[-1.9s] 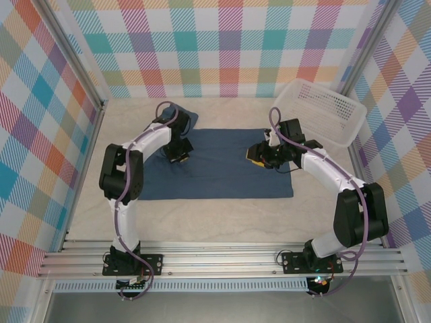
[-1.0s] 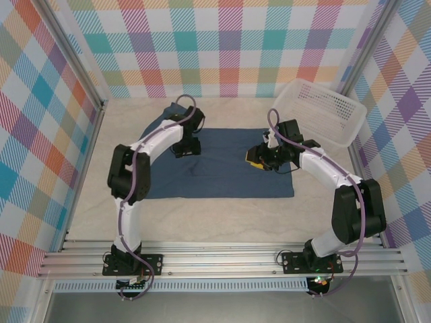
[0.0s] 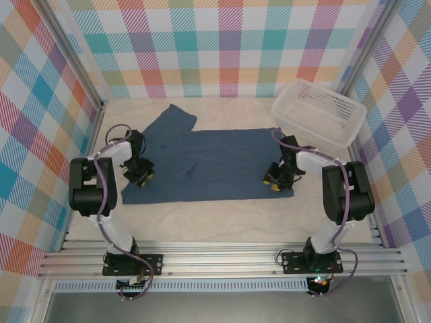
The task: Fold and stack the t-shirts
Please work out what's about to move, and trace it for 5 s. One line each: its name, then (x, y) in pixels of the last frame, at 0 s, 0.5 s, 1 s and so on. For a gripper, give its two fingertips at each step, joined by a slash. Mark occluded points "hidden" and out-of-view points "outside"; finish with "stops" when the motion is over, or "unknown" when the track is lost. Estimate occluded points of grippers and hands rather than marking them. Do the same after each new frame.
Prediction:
dark blue t-shirt: (203, 162) (198, 180) (197, 188) (197, 188) (197, 188) (197, 188) (197, 188) (198, 189) (199, 191) (200, 192) (199, 197)
robot's left gripper: (143, 184)/(148, 179) (134, 202)/(139, 196) (130, 198)/(138, 190) (154, 132)/(161, 125) (158, 126)/(165, 119) (162, 121)/(171, 115) (162, 126)/(171, 121) (167, 124)/(170, 123) (165, 127)/(165, 127) (145, 151)/(145, 151) (127, 187)/(127, 187)
robot's right gripper: (266, 184)/(272, 188) (262, 209)/(270, 213) (268, 200)/(277, 204) (276, 151)/(284, 156) (275, 150)/(282, 154) (280, 153)/(280, 153) (279, 153)/(279, 153) (278, 152)/(278, 152) (275, 149)/(275, 149) (280, 156)/(280, 156) (286, 174)/(286, 174)

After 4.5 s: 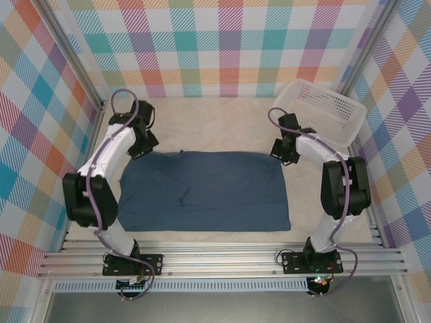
dark blue t-shirt: (200, 192) (199, 197) (199, 201) (199, 204) (199, 204) (200, 205) (201, 205) (201, 205) (205, 205) (207, 203) (218, 193)
robot's left gripper: (144, 152)/(145, 152) (127, 187)/(127, 187) (121, 196)/(121, 195) (121, 207)/(121, 207) (122, 211)/(122, 211) (120, 211)/(120, 211) (118, 212)/(125, 205) (142, 185)/(146, 181) (131, 197)/(135, 193) (151, 186)/(155, 182) (169, 179)/(173, 176)
robot's right gripper: (280, 157)/(280, 157) (286, 175)/(286, 175) (287, 177)/(287, 177) (287, 187)/(287, 187) (287, 189)/(288, 190) (288, 192)/(288, 192) (288, 190)/(293, 192) (271, 192)/(276, 195) (275, 195)/(285, 200) (269, 193)/(275, 196) (281, 174)/(286, 177)

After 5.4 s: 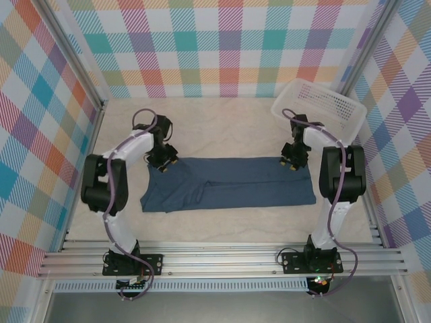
robot's left gripper: (166, 169)/(173, 164) (155, 187)/(162, 184) (157, 186)/(163, 184) (160, 183)/(161, 183) (160, 182)/(160, 182) (158, 186)/(159, 185) (158, 184)/(159, 183) (158, 185)/(159, 185) (159, 191)/(160, 191) (157, 177)/(157, 177) (155, 172)/(155, 172)
robot's right gripper: (284, 164)/(290, 167) (250, 165)/(257, 168) (246, 172)/(253, 176) (247, 174)/(253, 178) (247, 175)/(253, 179) stops

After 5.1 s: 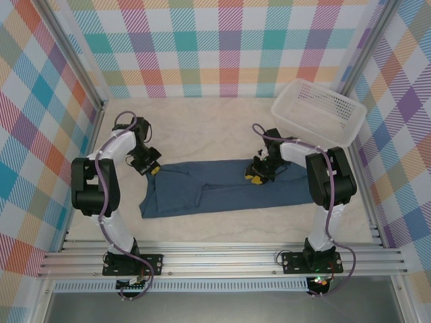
dark blue t-shirt: (226, 187) (226, 187) (226, 187) (226, 180) (220, 171) (219, 171) (224, 170) (228, 169) stops
robot's left gripper: (155, 171)/(155, 171) (149, 174)/(153, 171) (166, 182)/(170, 178) (171, 170)/(174, 168) (182, 125)/(186, 121) (167, 145)/(169, 141) (172, 142)/(174, 139) (205, 123)/(207, 120) (192, 134)/(199, 127) (188, 227)/(198, 222) (201, 232)/(208, 229)
robot's right gripper: (246, 178)/(252, 181) (247, 178)/(252, 181) (264, 169)/(270, 172) (277, 176)/(282, 180) (247, 195)/(254, 200) (226, 150)/(232, 152) (230, 157)/(236, 160) (242, 161)/(247, 165) (249, 156)/(256, 162) (256, 219)/(265, 225) (257, 231)/(266, 237)

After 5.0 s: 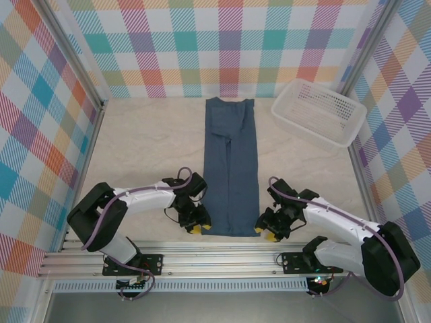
dark blue t-shirt: (230, 168) (230, 168) (230, 168) (229, 172) (229, 160) (228, 151) (228, 145) (228, 144) (228, 144) (228, 144) (223, 158)
robot's left gripper: (201, 232)/(208, 229) (203, 232)/(205, 231) (205, 232)/(205, 231) (204, 236)/(204, 236) (207, 202)/(207, 202) (206, 159)/(206, 159) (208, 139)/(212, 137) (192, 161)/(200, 156) (198, 181)/(206, 174) (203, 177)/(204, 177) (201, 193)/(201, 193)
robot's right gripper: (257, 231)/(266, 237) (253, 231)/(261, 236) (255, 231)/(255, 231) (252, 235)/(252, 235) (251, 210)/(251, 210) (247, 164)/(247, 164) (248, 146)/(248, 146) (251, 146)/(259, 151) (248, 181)/(256, 188) (247, 180)/(250, 183) (248, 189)/(248, 189)

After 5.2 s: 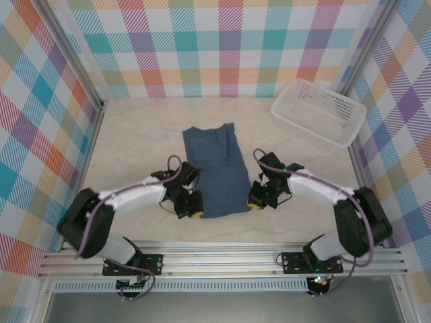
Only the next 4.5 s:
dark blue t-shirt: (218, 172) (218, 186) (216, 183) (214, 179) (215, 177) (214, 177) (211, 174) (209, 172) stops
robot's left gripper: (201, 214)/(201, 214) (193, 220)/(193, 219) (185, 191)/(186, 191) (188, 160)/(188, 160) (185, 153)/(191, 147) (200, 157)/(203, 154) (190, 149)/(192, 147) (185, 158)/(190, 153) (181, 182)/(184, 178) (188, 183)/(198, 171)
robot's right gripper: (250, 205)/(250, 205) (254, 204)/(254, 204) (246, 180)/(246, 180) (239, 159)/(241, 160) (240, 145)/(247, 149) (232, 164)/(235, 165) (233, 167)/(236, 168) (233, 159)/(236, 161) (228, 155)/(230, 156) (232, 152)/(236, 155)

